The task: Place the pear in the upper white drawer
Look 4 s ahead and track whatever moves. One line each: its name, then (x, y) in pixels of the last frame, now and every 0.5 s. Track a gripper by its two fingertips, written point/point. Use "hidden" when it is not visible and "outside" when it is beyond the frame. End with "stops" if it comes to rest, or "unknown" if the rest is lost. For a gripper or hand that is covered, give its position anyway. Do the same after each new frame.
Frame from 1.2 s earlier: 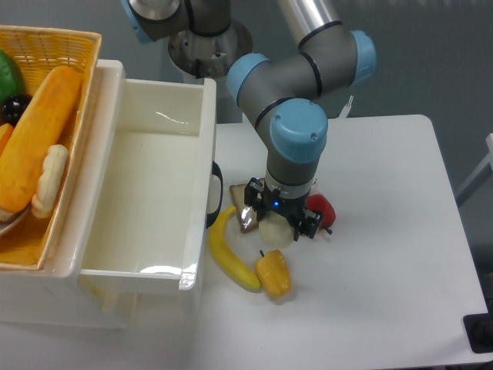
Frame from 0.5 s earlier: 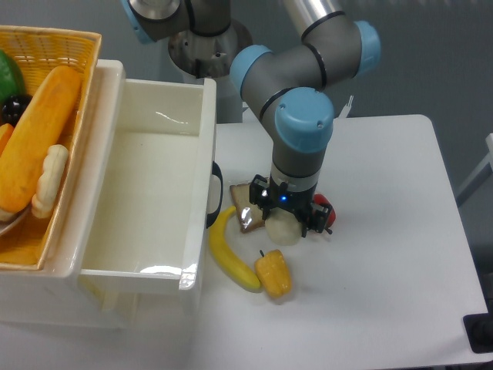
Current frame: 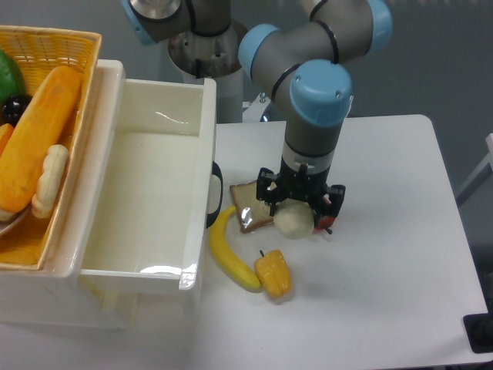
pale cream pear: (293, 218) (287, 181) (245, 142) (204, 140) (183, 148) (171, 158) (170, 169) (169, 180) (169, 180)
gripper: (316, 219)/(287, 212) (309, 186)/(278, 181) (266, 149)/(234, 141) (226, 148)/(194, 138) (203, 158)/(172, 147) (192, 165)/(156, 150) (194, 166)/(149, 146) (221, 167)/(172, 150) (276, 171)/(227, 159)

